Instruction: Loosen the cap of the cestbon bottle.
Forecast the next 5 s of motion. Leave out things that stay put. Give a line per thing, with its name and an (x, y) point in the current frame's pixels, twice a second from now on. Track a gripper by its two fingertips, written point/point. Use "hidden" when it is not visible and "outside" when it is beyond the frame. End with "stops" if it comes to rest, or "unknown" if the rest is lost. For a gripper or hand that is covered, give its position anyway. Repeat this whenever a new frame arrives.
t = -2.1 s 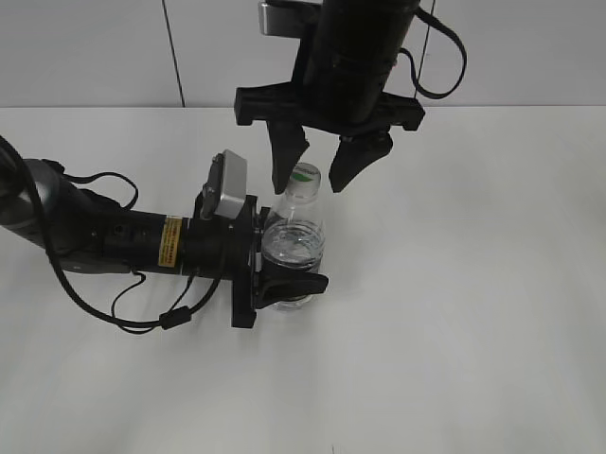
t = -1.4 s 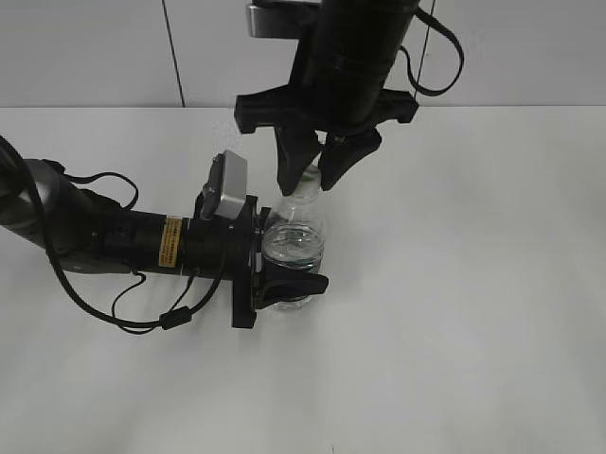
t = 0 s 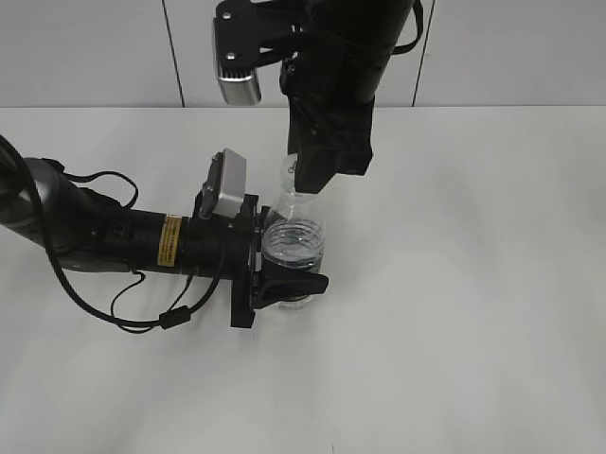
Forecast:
white and green bottle cap: (297, 169) (293, 163) (333, 146) (408, 119) (484, 92) (503, 147) (522, 202) (532, 232) (531, 231) (530, 232) (529, 236)
robot's right gripper: (305, 187)/(297, 163) (301, 180)/(289, 155) (304, 164)/(294, 139) (353, 139)/(356, 116) (473, 105)/(494, 100) (514, 203)/(538, 203) (514, 238)/(537, 238) (521, 239)/(544, 238) (520, 236)/(543, 235) (518, 243)/(541, 242) (516, 249)/(539, 248)

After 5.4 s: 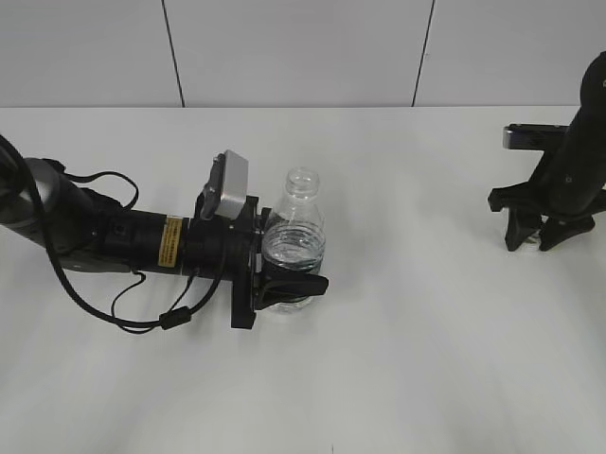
clear water bottle with green label: (294, 241) (294, 231) (292, 215) (291, 218) (291, 220) stops
robot's left gripper: (326, 252)/(328, 282) (325, 245)/(329, 274) (322, 220)/(331, 244) (321, 229)/(330, 253) (321, 229)/(330, 252) (320, 229)/(331, 257) (320, 232)/(332, 260) (325, 205)/(336, 235) (327, 158)/(340, 186) (318, 98)/(333, 119) (175, 85)/(205, 88)
robot's right gripper: (512, 250)/(542, 249) (517, 226)/(554, 225) (523, 187)/(560, 186) (523, 187)/(561, 186) (523, 187)/(561, 186) (522, 183)/(559, 182) (521, 182)/(559, 181) (521, 181)/(558, 180) (526, 168)/(565, 166) (539, 134)/(578, 133) (545, 144)/(585, 143)

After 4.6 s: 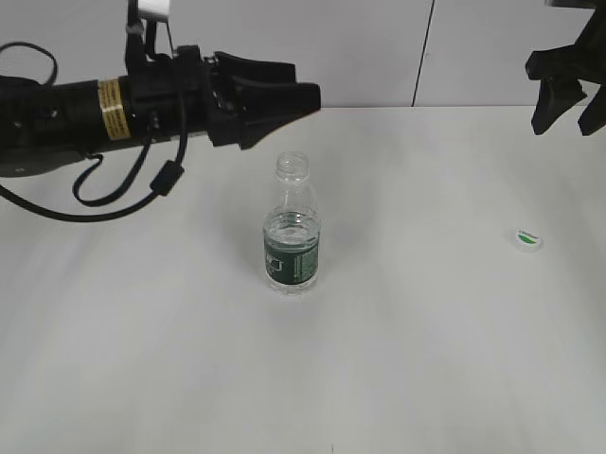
robot's left gripper: (300, 79)/(316, 95) (156, 88)/(187, 88) (57, 99)/(101, 98) outside/(46, 147) (17, 161)/(68, 164) (15, 166)/(68, 165) outside/(41, 195) outside outside outside outside
robot's right gripper: (540, 134)/(579, 132) (545, 145)/(585, 144) (545, 142)/(586, 141) (546, 140)/(586, 139) (546, 140)/(586, 139) (562, 116)/(603, 115) outside outside outside stops

